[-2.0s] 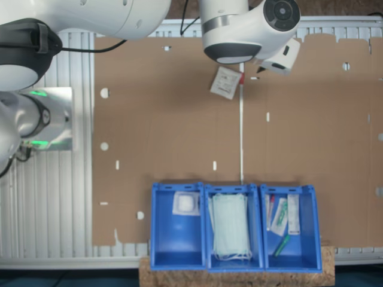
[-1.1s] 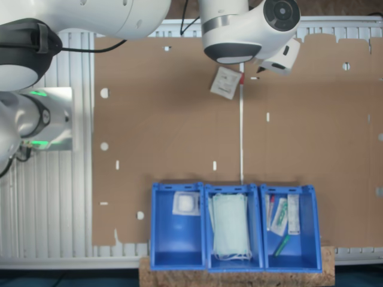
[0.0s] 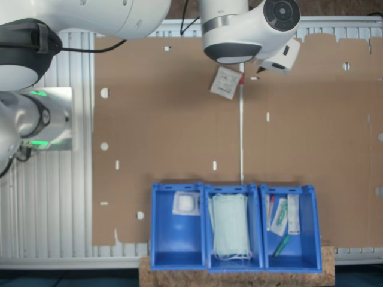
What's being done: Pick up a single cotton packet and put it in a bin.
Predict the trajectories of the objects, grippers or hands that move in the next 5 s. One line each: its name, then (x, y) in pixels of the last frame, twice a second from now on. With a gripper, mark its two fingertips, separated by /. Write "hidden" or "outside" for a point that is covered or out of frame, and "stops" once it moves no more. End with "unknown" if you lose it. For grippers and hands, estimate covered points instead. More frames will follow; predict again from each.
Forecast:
gripper: (258, 71)/(232, 61) (258, 71)/(232, 61) (258, 71)/(232, 61) (258, 71)/(232, 61) (258, 71)/(232, 61) (258, 71)/(232, 61) (258, 71)/(232, 61) (254, 73)/(229, 63) (243, 80)/(218, 69) (239, 81)/(214, 70) (234, 83)/(210, 73)

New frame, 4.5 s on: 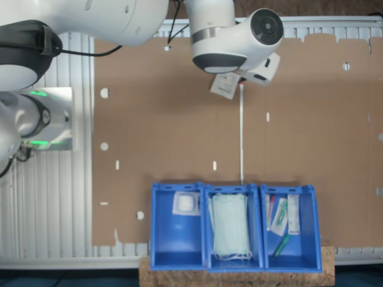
gripper: (239, 81)/(214, 70) (234, 83)/(210, 73) (234, 86)/(211, 76) (241, 86)/(217, 76) (242, 87)/(218, 78) (240, 89)/(216, 79) stops

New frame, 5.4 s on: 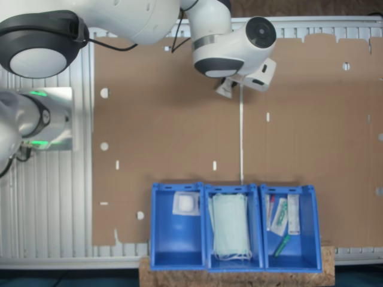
white square cotton packet: (228, 83) (233, 79) (237, 75) (241, 74) (239, 86) (237, 99) (233, 140) (220, 182) (208, 201) (199, 208) (190, 213)
gripper: (236, 88)/(220, 82) (230, 86)/(227, 84) (232, 84)/(229, 82) (247, 71)/(243, 70) (253, 66)/(249, 65) (239, 84)/(235, 83) (234, 143)/(230, 141) (220, 186)/(217, 183) (206, 200)/(202, 197) (196, 208)/(192, 206) (186, 212)/(182, 210)

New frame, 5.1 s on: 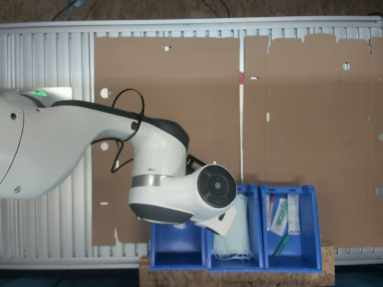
gripper: (185, 213)/(181, 210) (181, 216)/(177, 214) (181, 217)/(178, 214) (181, 217)/(178, 214) (181, 217)/(178, 214) (181, 217)/(178, 214) (184, 218)/(175, 213) (192, 223)/(167, 208) stops

